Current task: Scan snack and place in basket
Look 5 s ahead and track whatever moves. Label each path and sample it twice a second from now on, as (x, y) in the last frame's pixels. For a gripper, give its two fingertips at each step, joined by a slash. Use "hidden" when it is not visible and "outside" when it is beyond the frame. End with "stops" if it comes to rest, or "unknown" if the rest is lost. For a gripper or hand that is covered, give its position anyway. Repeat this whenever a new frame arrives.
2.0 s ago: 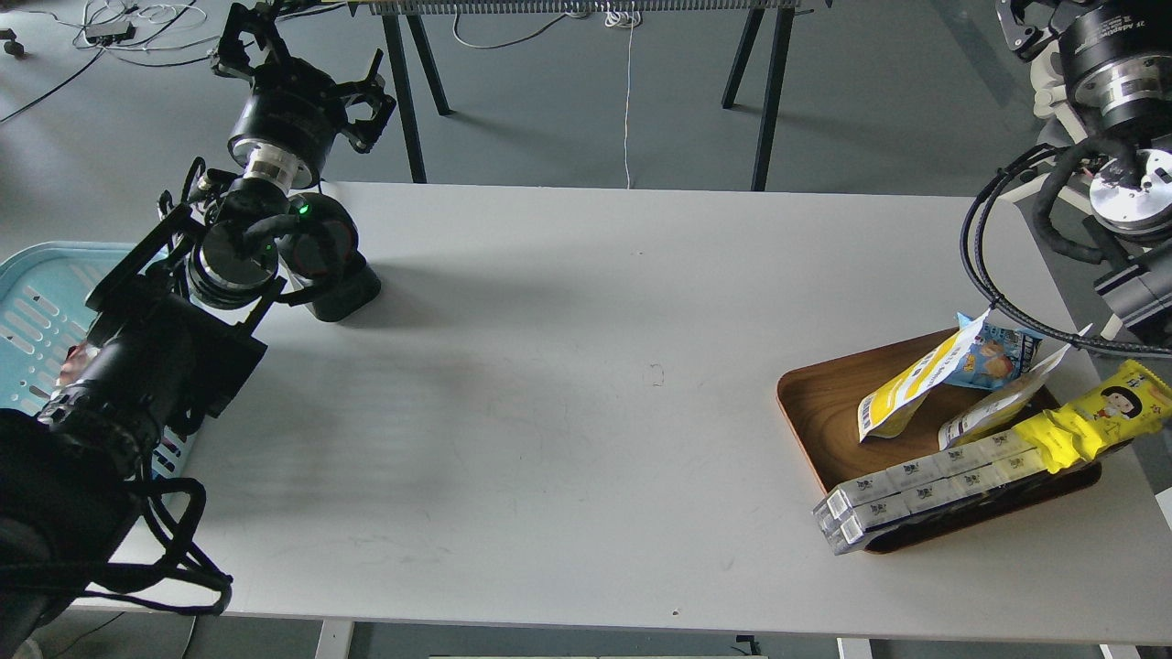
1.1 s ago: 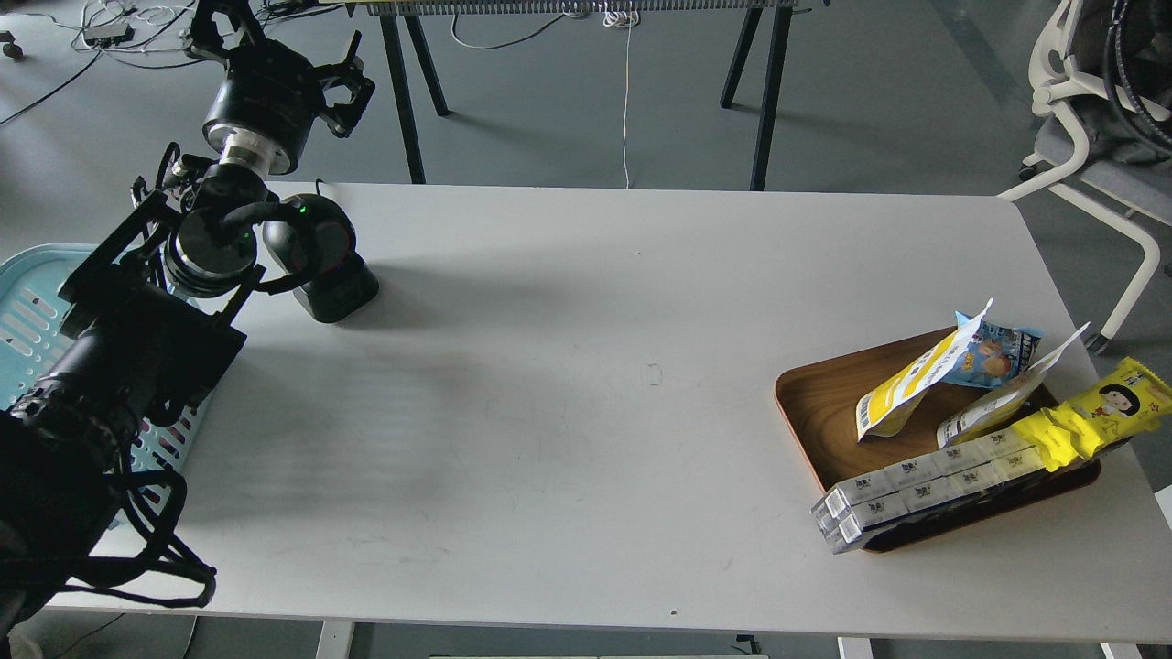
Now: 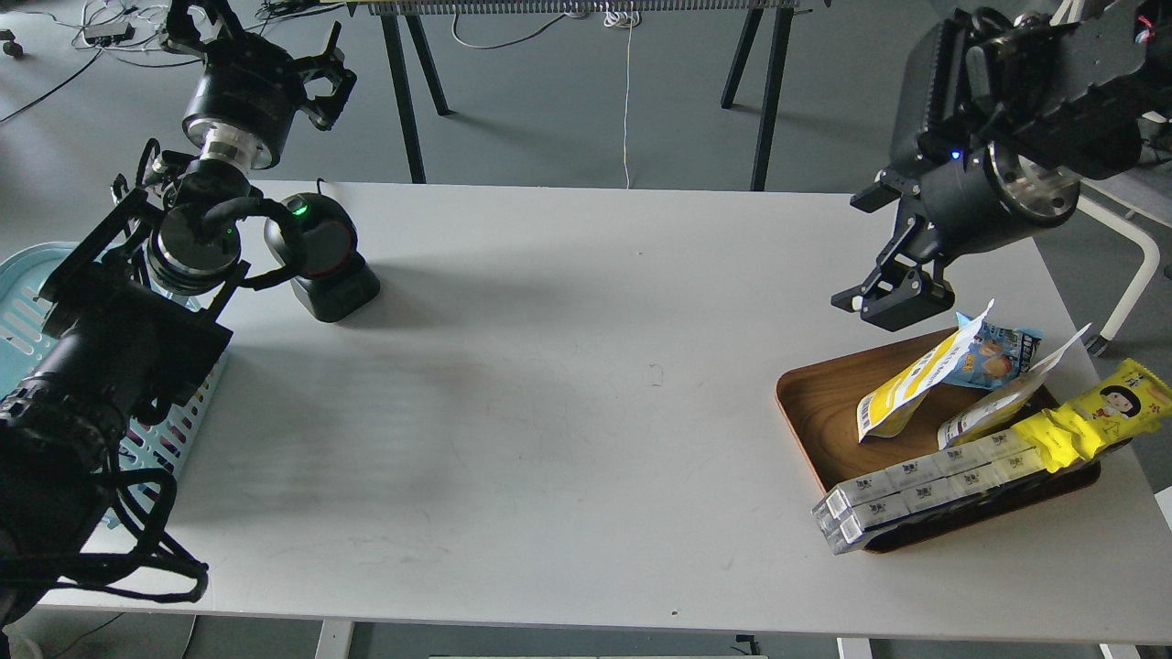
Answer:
yellow and white snack pouch: (919, 383) (919, 383) (919, 383) (912, 381) (919, 384) (919, 392) (915, 384) (780, 311) (625, 368) (560, 354) (563, 351)
robot's right gripper: (871, 308)/(883, 216) (962, 376)/(963, 288) (994, 384)/(995, 319) (958, 363)/(960, 299) (961, 382)/(963, 322) (953, 376)/(953, 363) (952, 358)/(952, 358) (828, 260)/(828, 260) (652, 328)/(652, 328) (585, 323)/(585, 323) (592, 314)/(592, 314)

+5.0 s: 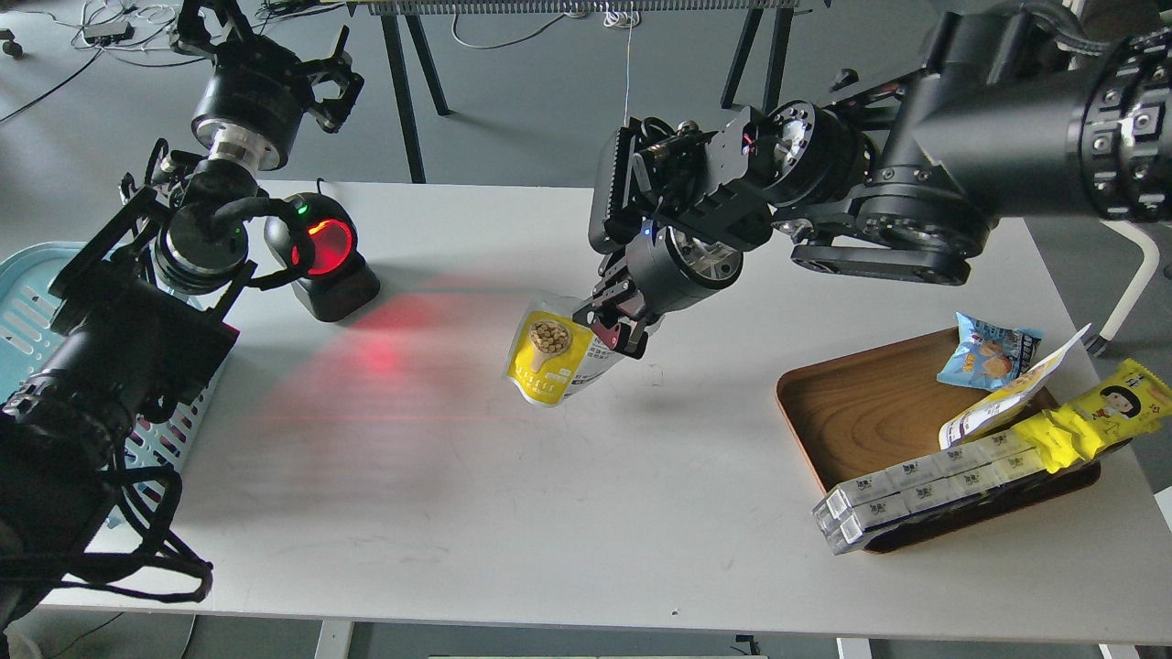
yellow and white snack pouch: (564, 351) (571, 359) (578, 366) stops
robot's left gripper: outside/(341, 47) outside/(338, 47) outside/(339, 48) outside/(336, 40) outside/(348, 30) outside/(337, 7) outside outside (664, 81)/(602, 72) (718, 293)/(688, 218) (646, 340)/(629, 283)
robot's right gripper: (592, 315)/(592, 315) (595, 323)/(595, 319) (590, 338)/(596, 296) (600, 330)/(613, 263) (761, 123)/(813, 99) outside outside outside outside (1033, 6)/(940, 64) (1061, 29)/(964, 82)

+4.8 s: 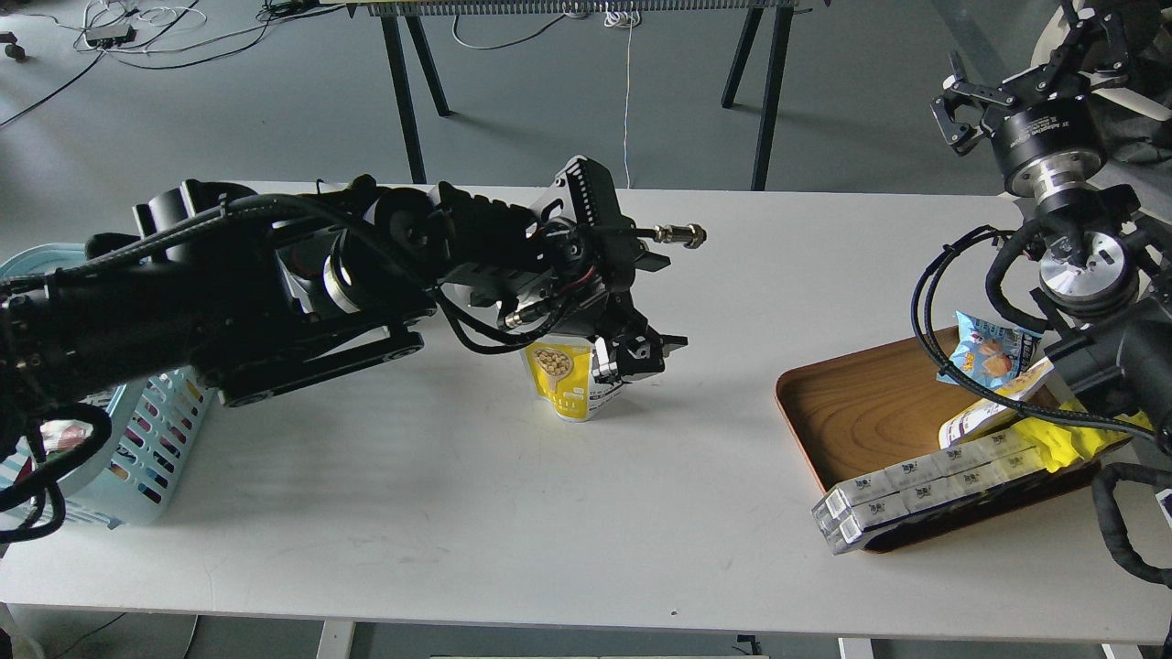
yellow and white snack pouch: (582, 370) (582, 370) (588, 361) (531, 319) (430, 289) (384, 288) (400, 285) (405, 262) (392, 242) (401, 258) (424, 280)
robot's left gripper: (675, 327)/(655, 261) (612, 328)/(601, 295) (581, 317)/(581, 316) (543, 280)/(543, 280) (393, 230)/(393, 230) (351, 243)/(351, 243) (389, 243)/(389, 243) (398, 206)/(398, 206) (369, 192)/(369, 192) (366, 213)/(366, 213) (418, 245)/(418, 245)
robot's right gripper: (1054, 26)/(958, 78) (1060, 28)/(963, 80) (1075, 26)/(977, 78) (1098, 18)/(996, 72) (1108, 12)/(1004, 66) (1128, 5)/(1021, 59) (1154, 1)/(1043, 57) outside/(1061, 53) outside/(1065, 52) outside/(1062, 53) outside/(1071, 53)

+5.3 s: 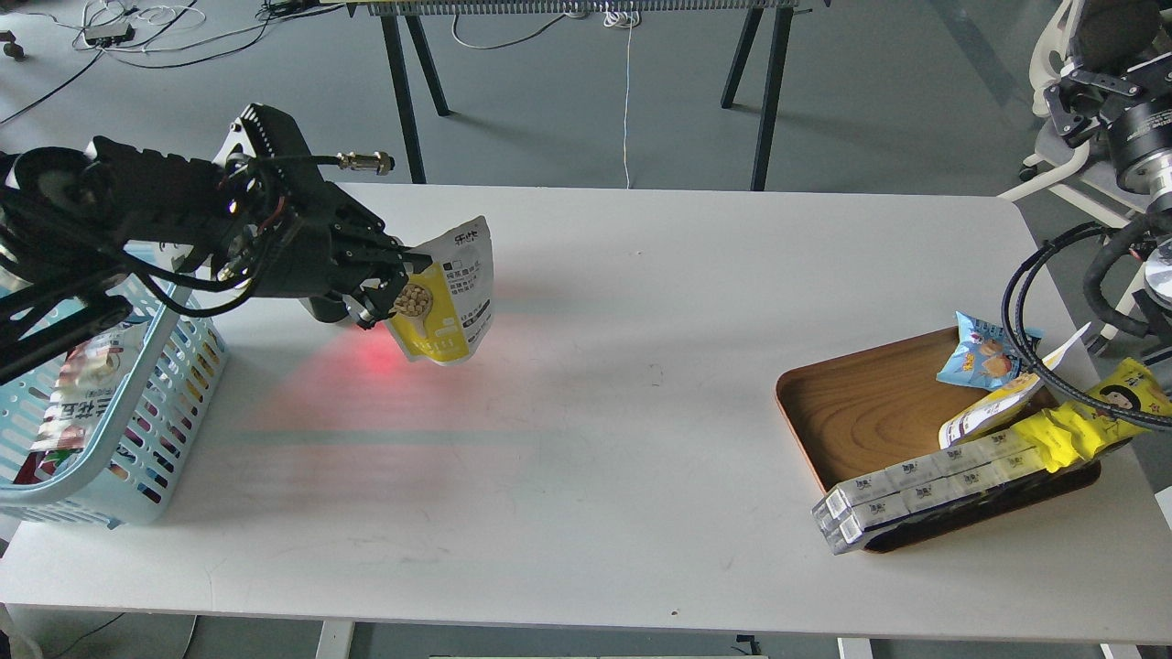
yellow and white snack pouch: (438, 293) (432, 282) (423, 271) (405, 265) (406, 273) (361, 254) (171, 209) (34, 285) (18, 400) (26, 432) (26, 432)
robot's left gripper: (422, 243)/(422, 243) (423, 227)/(423, 227) (404, 227)/(404, 227) (383, 216)/(383, 216) (386, 230)/(386, 230) (354, 213)/(354, 213) (85, 121)/(85, 121) outside outside outside outside
robot's right gripper: outside/(1073, 60) outside/(1074, 64) outside/(1089, 63) outside/(1091, 62) outside/(1092, 62) outside/(1092, 63) outside/(1096, 64) outside/(1104, 68) outside/(1106, 68) outside/(1125, 55) outside/(1128, 19)

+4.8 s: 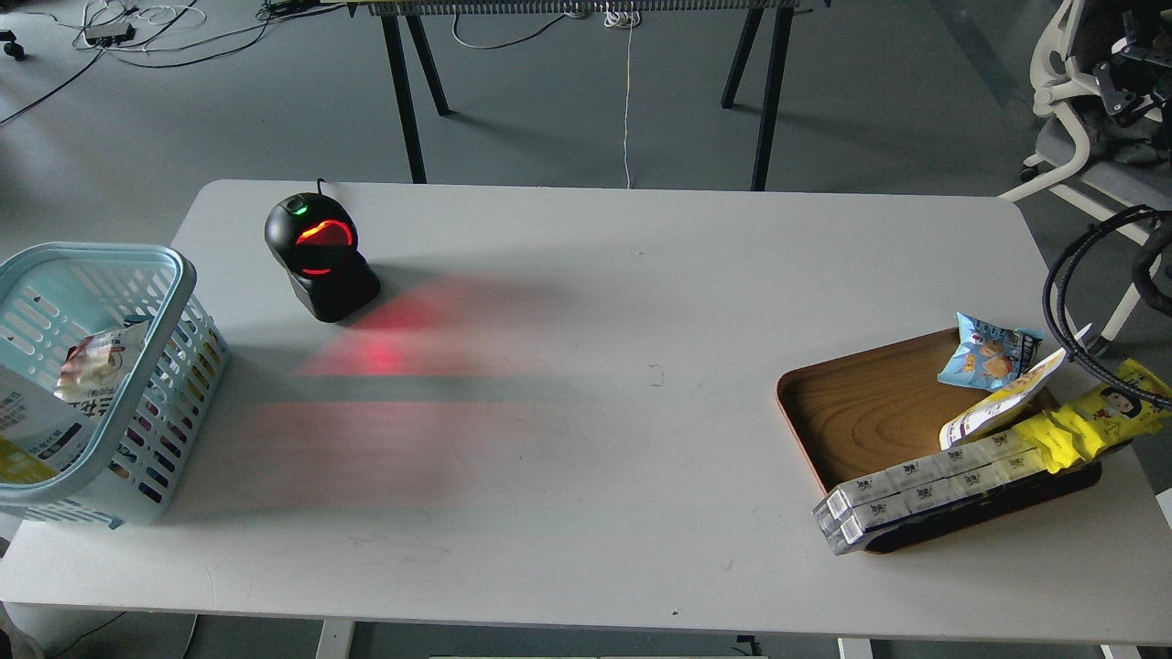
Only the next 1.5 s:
robot's right gripper: outside/(1126, 35) outside outside/(981, 7) unknown

